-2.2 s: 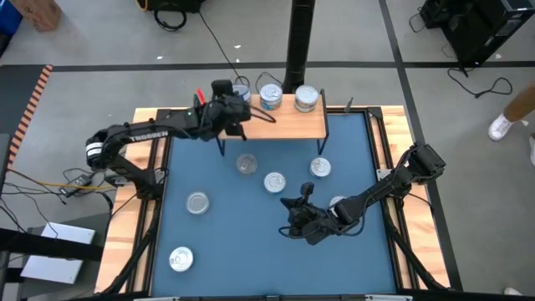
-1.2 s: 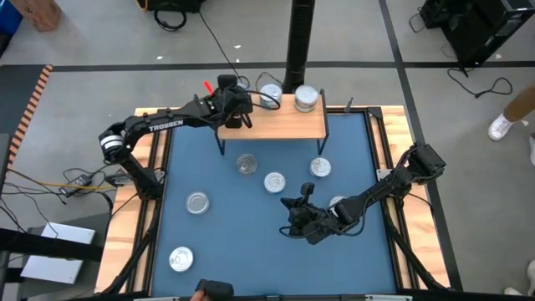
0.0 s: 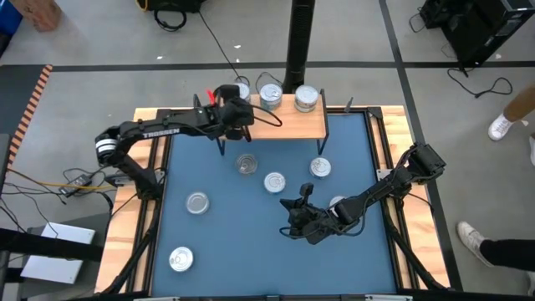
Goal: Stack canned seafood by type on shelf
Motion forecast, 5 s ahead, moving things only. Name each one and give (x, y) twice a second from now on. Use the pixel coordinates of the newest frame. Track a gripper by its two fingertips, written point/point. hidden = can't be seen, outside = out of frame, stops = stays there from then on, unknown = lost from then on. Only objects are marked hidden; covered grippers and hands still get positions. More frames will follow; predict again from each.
robot's left gripper: (240, 99)/(241, 109) (253, 126)/(253, 128) (272, 153)/(272, 153) (267, 180)/(267, 180) (251, 207)/(251, 207) (223, 228)/(223, 228) (203, 248)/(202, 248) (204, 230)/(204, 230) (204, 212)/(205, 218) (202, 210)/(203, 217) (202, 209)/(202, 210)
robot's right gripper: (281, 201)/(281, 201) (278, 206)/(278, 206) (277, 211)/(277, 211) stops

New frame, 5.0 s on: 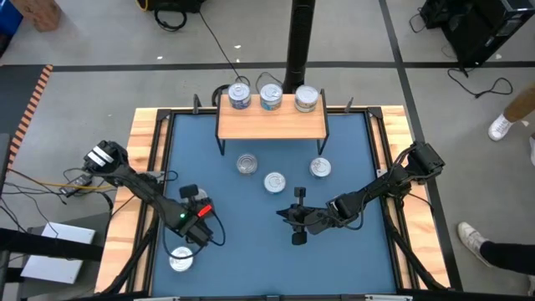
silver can with plain lid: (198, 200) (211, 207) (237, 212) (248, 214) (248, 215) (248, 214) (249, 212) (252, 210) (256, 208) (258, 206) (255, 197)
robot's left gripper: (202, 209)/(202, 210) (212, 216)/(212, 217) (237, 219)/(237, 219) (250, 212)/(250, 212) (242, 220)/(241, 223) (241, 216)/(237, 222) (242, 214)/(239, 219) (246, 219)/(246, 219) (257, 213)/(257, 213) stops
robot's right gripper: (277, 213)/(277, 213) (277, 213)/(277, 212) (274, 220)/(274, 210) (265, 225)/(265, 211) (262, 225)/(261, 211) (262, 225)/(261, 211) (262, 225)/(261, 211) (263, 225)/(261, 212) (267, 222)/(265, 209) (260, 215)/(260, 203) (259, 209)/(259, 206)

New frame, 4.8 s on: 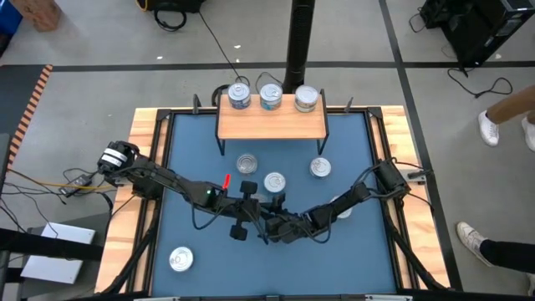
silver can with plain lid: (258, 205) (249, 185) (248, 184) (252, 189) (257, 194) (261, 199) (264, 202) (267, 204) (268, 206) (273, 193) (279, 177)
robot's left gripper: (261, 213)/(261, 213) (256, 207)/(256, 207) (248, 190)/(247, 196) (247, 189)/(246, 193) (252, 200)/(252, 200) (260, 207)/(260, 207) (266, 209)/(266, 209) (268, 209)/(268, 210) (267, 204)/(265, 215) (258, 196)/(257, 207) (251, 188)/(251, 199)
robot's right gripper: (259, 211)/(259, 204) (259, 208)/(259, 207) (263, 211)/(264, 208) (265, 211)/(265, 207) (267, 214)/(267, 208) (271, 216)/(271, 203) (269, 211)/(268, 199) (268, 209)/(268, 202) (269, 211)/(269, 205) (268, 211)/(268, 205) (278, 189)/(278, 183)

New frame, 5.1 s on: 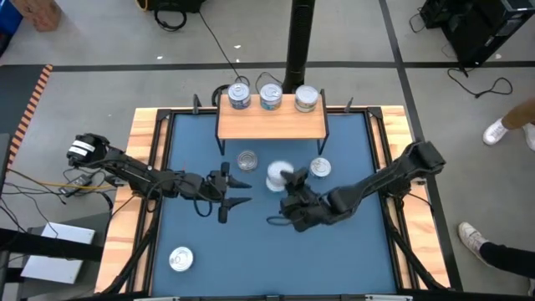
silver can with plain lid: (280, 174) (292, 134) (296, 125) (299, 123) (301, 122) stops
robot's left gripper: (251, 187)/(251, 199) (252, 186)/(252, 197) (252, 185)/(252, 196) (252, 185)/(252, 196) (252, 185)/(252, 196) (252, 185)/(252, 196) (252, 186)/(252, 197) (252, 186)/(252, 198) (251, 188)/(251, 199) (252, 192)/(252, 199) (251, 201)/(251, 201)
robot's right gripper: (282, 178)/(282, 172) (293, 134)/(294, 128) (296, 131)/(297, 124) (301, 127)/(302, 121) (303, 127)/(304, 119) (302, 129)/(304, 116) (300, 133)/(303, 119) (303, 130)/(308, 117) (300, 164)/(301, 160) (289, 189)/(289, 188) (280, 179)/(280, 179)

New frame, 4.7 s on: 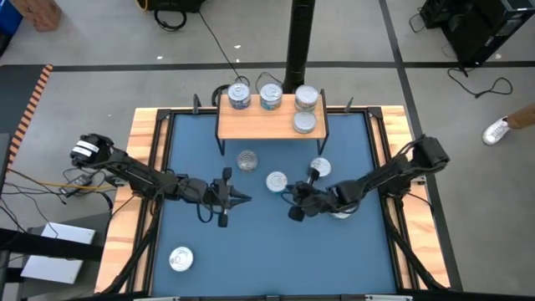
teal pull-tab can: (277, 182) (277, 182) (276, 187) (275, 193) stops
robot's left gripper: (252, 199)/(251, 200) (251, 201)/(251, 201) (252, 205)/(252, 205) (253, 205)/(253, 205) (253, 207)/(253, 207) stops
robot's right gripper: (286, 187)/(286, 186) (278, 181)/(278, 181) (277, 194)/(277, 194) (275, 193)/(275, 192) (281, 185)/(282, 184) (281, 185)/(281, 185) (281, 185)/(281, 185) (281, 185)/(281, 185) (281, 188)/(281, 187) stops

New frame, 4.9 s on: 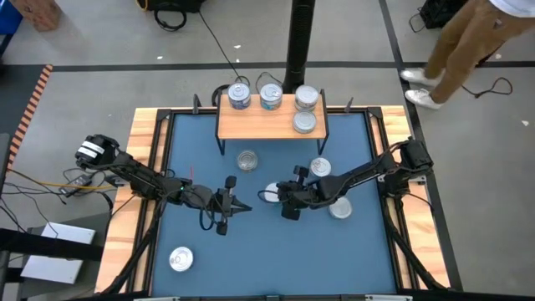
teal pull-tab can: (275, 193) (275, 194) (274, 194) (271, 195) (267, 197) (266, 197) (267, 199) (269, 204) (272, 205) (275, 206) (277, 207)
robot's left gripper: (252, 210)/(252, 210) (250, 212)/(250, 212) (250, 210)/(250, 210) (255, 208)/(255, 208) (265, 205)/(264, 211) (264, 201)/(262, 207) (266, 208)/(266, 209) (271, 213)/(271, 213) (275, 212)/(275, 212) (279, 213)/(279, 213) (279, 216)/(279, 216)
robot's right gripper: (283, 189)/(283, 189) (287, 192)/(288, 192) (289, 193)/(289, 193) (285, 191)/(285, 191) (280, 195)/(280, 195) (280, 196)/(280, 196) (280, 197)/(280, 195) (285, 208)/(285, 199) (284, 216)/(284, 204) (282, 214)/(282, 203) (280, 214)/(279, 209)

